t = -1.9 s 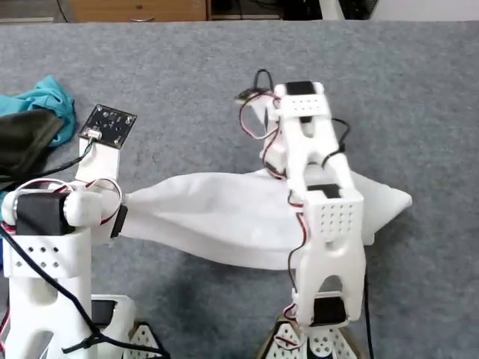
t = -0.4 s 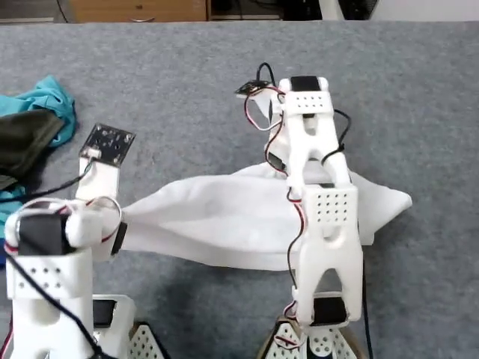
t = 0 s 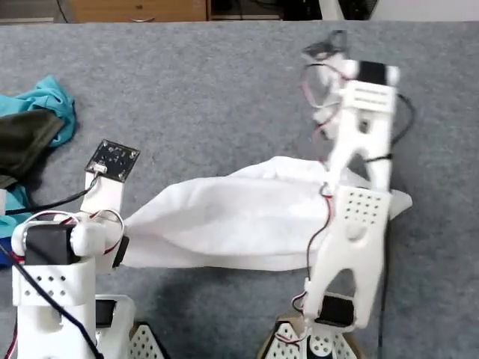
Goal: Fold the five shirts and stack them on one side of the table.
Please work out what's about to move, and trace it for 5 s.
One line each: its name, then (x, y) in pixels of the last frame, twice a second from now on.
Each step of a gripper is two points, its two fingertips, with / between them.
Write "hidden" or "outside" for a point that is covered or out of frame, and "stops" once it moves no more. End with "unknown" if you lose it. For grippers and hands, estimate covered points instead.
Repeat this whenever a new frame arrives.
white printed T-shirt: (260, 219) (259, 219) (259, 219) (269, 212) (273, 212) (277, 212) (279, 214) (271, 226) (253, 246) (248, 247) (249, 247)
left gripper: (104, 241)/(110, 243) (118, 248)/(124, 251) (118, 248)/(124, 251) (118, 248)/(124, 251) (129, 250)/(135, 253) (141, 252)/(146, 255) (144, 252)/(149, 255) (113, 247)/(119, 249) (84, 244)/(90, 247) (70, 252)/(76, 255) (82, 252)/(88, 255)
right gripper: (329, 150)/(332, 142) (312, 176)/(320, 157) (291, 180)/(294, 174) (322, 140)/(325, 134) (326, 160)/(329, 154) (330, 181)/(333, 175) (335, 201)/(338, 195) (336, 227)/(339, 221) (322, 260)/(327, 250) (321, 229)/(334, 206) (273, 194)/(286, 173)

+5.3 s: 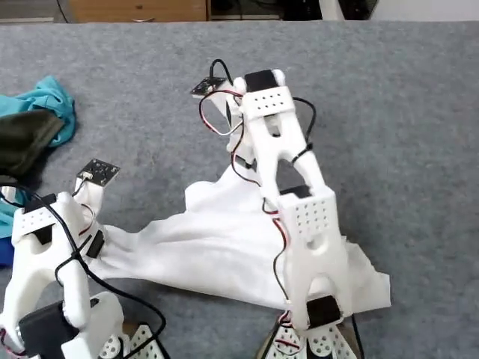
white printed T-shirt: (250, 247) (250, 247) (250, 247) (250, 246) (249, 245) (246, 234) (246, 180) (252, 143) (269, 187) (289, 227) (265, 187)
left gripper: (90, 252)/(96, 255) (90, 253)/(96, 256) (90, 253)/(96, 256) (90, 253)/(96, 256) (90, 253)/(96, 256) (88, 233)/(94, 235) (62, 151)/(69, 153) (12, 66)/(22, 74) (11, 117)/(23, 128) (20, 181)/(33, 193) (56, 127)/(66, 134)
right gripper: (244, 173)/(257, 153) (231, 183)/(240, 168) (232, 178)/(242, 162) (234, 178)/(242, 166) (235, 180)/(239, 174) (245, 147)/(250, 141) (309, 77)/(316, 70) (445, 66)/(451, 59) outside outside outside

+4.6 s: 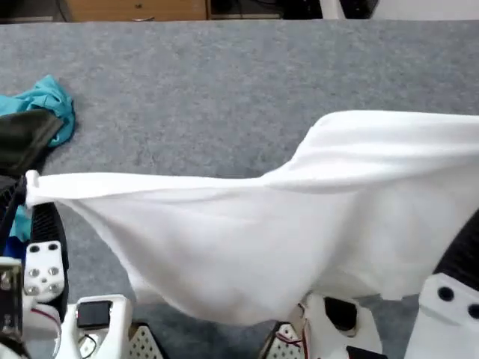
white printed T-shirt: (290, 222) (259, 179) (235, 150) (223, 162) (196, 179) (187, 212) (189, 213) (189, 215) (208, 213) (229, 220) (239, 231)
left gripper: (25, 179)/(37, 190) (64, 114)/(73, 120) (95, 69)/(101, 71) (93, 71)/(100, 73) (55, 59)/(65, 65) (97, 159)/(104, 161) (98, 197)/(105, 199) (97, 213)/(103, 215) (97, 214)/(103, 216) (100, 217)/(106, 219) (101, 220)/(107, 222)
right gripper: outside outside (330, 18)/(338, 13) (340, 41)/(348, 37) (449, 16)/(462, 13) (308, 117)/(329, 104) (252, 154)/(270, 139) (238, 171)/(247, 161) (293, 183)/(296, 177) (348, 212)/(352, 206) (370, 226)/(384, 217)

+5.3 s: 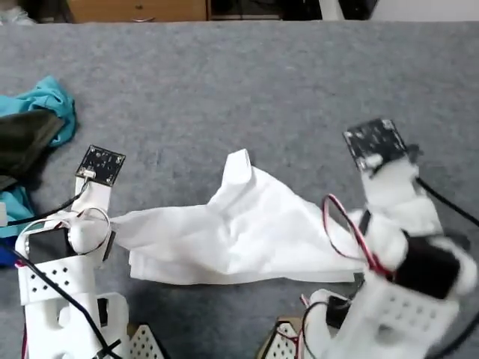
white printed T-shirt: (241, 235) (241, 235) (242, 230) (243, 226) stops
left gripper: (101, 221)/(107, 223) (101, 221)/(107, 223) (102, 227)/(108, 229) (104, 233)/(110, 235) stops
right gripper: (370, 214)/(396, 199) (267, 162)/(286, 145) (234, 148)/(244, 139) (214, 133)/(223, 125) (222, 129)/(235, 114) (224, 141)/(237, 125) (205, 151)/(219, 134) (197, 151)/(210, 136) (196, 154)/(208, 140) (198, 156)/(207, 146) (203, 147)/(207, 142)

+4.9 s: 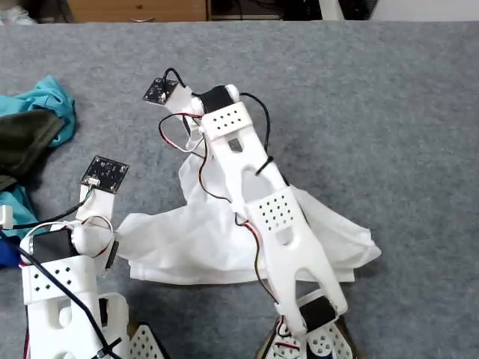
white printed T-shirt: (242, 225) (244, 218) (233, 184) (236, 181) (264, 234) (265, 220) (258, 188) (252, 157) (246, 169) (245, 183) (248, 197)
left gripper: (104, 235)/(110, 237) (104, 237)/(110, 239) (63, 184)/(71, 188) (25, 153)/(36, 161) (7, 176)/(20, 188) (31, 155)/(43, 166) (66, 124)/(77, 131) (101, 92)/(110, 97) (116, 103)/(124, 106) (131, 131)/(137, 133) (140, 191)/(146, 194)
right gripper: (201, 154)/(205, 149) (212, 119)/(217, 114) (280, 63)/(289, 57) (329, 27)/(341, 19) outside outside outside (332, 2)/(340, 0) (319, 46)/(326, 43) (313, 92)/(319, 88) (322, 156)/(328, 150)

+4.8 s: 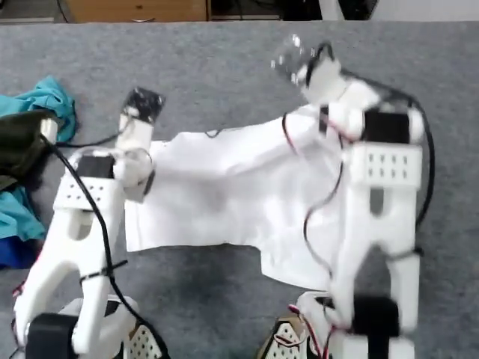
white printed T-shirt: (248, 194) (249, 202) (249, 205) (249, 208) (248, 210) (245, 211) stops
left gripper: (138, 162)/(144, 165) (143, 236)/(148, 239) (141, 240)/(147, 244) (140, 245)/(145, 249) (133, 240)/(144, 246) (119, 218)/(140, 228) (113, 199)/(136, 206) (119, 190)/(140, 192) (128, 182)/(140, 184) (135, 178)/(140, 179) (134, 178)/(139, 179)
right gripper: (314, 122)/(320, 117) (334, 206)/(340, 201) (331, 227)/(337, 222) (329, 248)/(335, 243) (326, 262)/(336, 252) (318, 256)/(336, 238) (306, 238)/(323, 221) (295, 236)/(307, 218) (284, 259)/(291, 245) (276, 278)/(279, 268) (271, 274)/(274, 268)

